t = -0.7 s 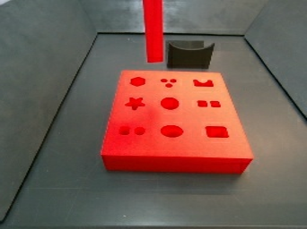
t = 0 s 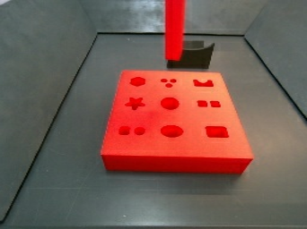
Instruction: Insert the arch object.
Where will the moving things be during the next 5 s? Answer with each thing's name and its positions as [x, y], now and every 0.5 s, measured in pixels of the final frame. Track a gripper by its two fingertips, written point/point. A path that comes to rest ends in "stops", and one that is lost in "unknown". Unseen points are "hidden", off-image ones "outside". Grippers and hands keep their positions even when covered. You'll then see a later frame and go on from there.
red arch peg: [175, 18] [181, 22] [187, 26] [197, 23] [207, 22] [214, 30] [219, 36] [219, 37] [217, 43] [215, 48] [206, 63]
robot gripper: outside outside outside outside outside [220, 6]/[217, 3] [225, 15]/[222, 11] [227, 16]/[224, 12] [225, 24]/[221, 19] [223, 29]/[219, 25] [212, 47]/[209, 41]

